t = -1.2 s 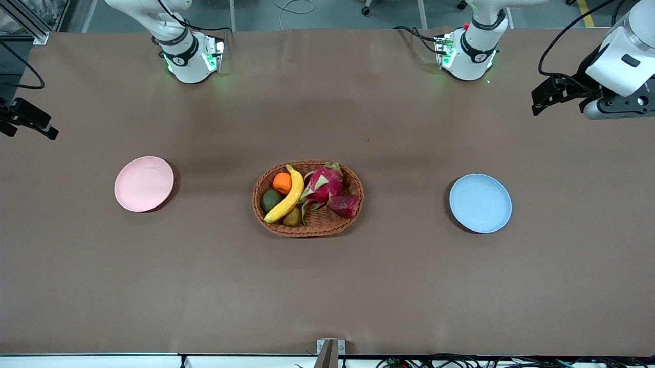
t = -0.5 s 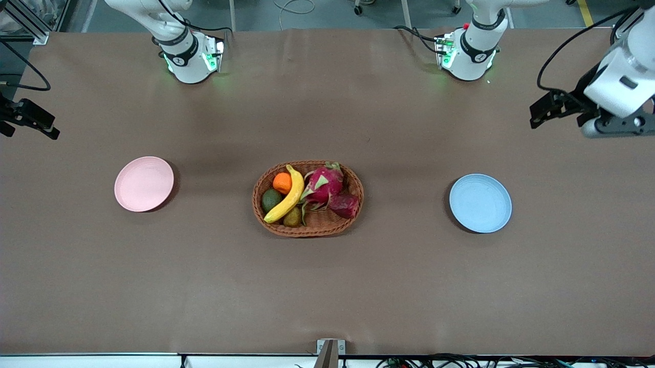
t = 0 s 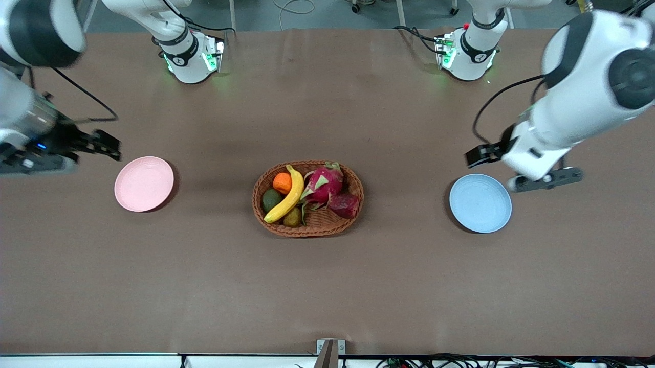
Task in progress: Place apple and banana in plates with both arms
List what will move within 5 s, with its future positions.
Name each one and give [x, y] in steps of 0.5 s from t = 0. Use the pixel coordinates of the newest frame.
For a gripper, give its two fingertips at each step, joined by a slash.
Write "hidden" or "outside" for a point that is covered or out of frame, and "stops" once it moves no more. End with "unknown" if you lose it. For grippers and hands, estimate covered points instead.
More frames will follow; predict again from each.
yellow banana: [288, 195] [288, 195] [288, 195] [288, 195] [288, 195] [288, 195] [288, 195] [249, 194] [190, 192] [132, 190] [131, 183]
dark red apple: [344, 204] [344, 204] [344, 204] [344, 204] [344, 204] [369, 203] [399, 201] [427, 200] [455, 199] [481, 198] [477, 198]
robot's left gripper: [469, 165]/[505, 159] [398, 192]/[425, 176] [354, 204]/[372, 182] [344, 209]/[359, 187] [341, 216]/[355, 194] [340, 216]/[352, 198] [381, 213]/[396, 195] [436, 214]/[454, 198] [470, 210]/[490, 200] stops
robot's right gripper: [83, 162]/[122, 159] [199, 184]/[231, 189] [245, 188]/[271, 200] [267, 195]/[288, 209] [275, 193]/[293, 207] [278, 196]/[294, 208] [283, 198]/[294, 206] [279, 201]/[288, 207] [203, 197]/[214, 202] [130, 190]/[141, 191] [133, 184]/[144, 184]

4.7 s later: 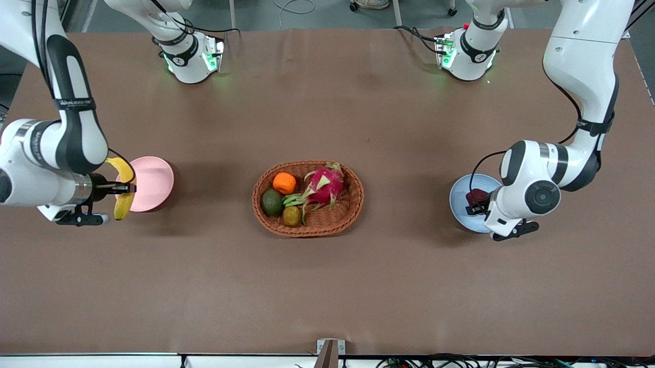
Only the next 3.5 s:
yellow banana: [123, 188] [135, 180] [134, 179] [146, 182] stops
robot's left gripper: [473, 209]/[494, 202] [471, 208]/[493, 202] [475, 212]/[504, 205] [510, 205]/[546, 195] [538, 152]/[583, 146] [545, 130]/[590, 127] [553, 121]/[597, 122] [549, 114]/[593, 114]
robot's right gripper: [123, 188]/[134, 188] [134, 181]/[145, 181] [133, 179]/[143, 179] [142, 181]/[155, 180] [91, 184]/[121, 183] [21, 163]/[60, 166] outside/[36, 160] [5, 149]/[46, 153]

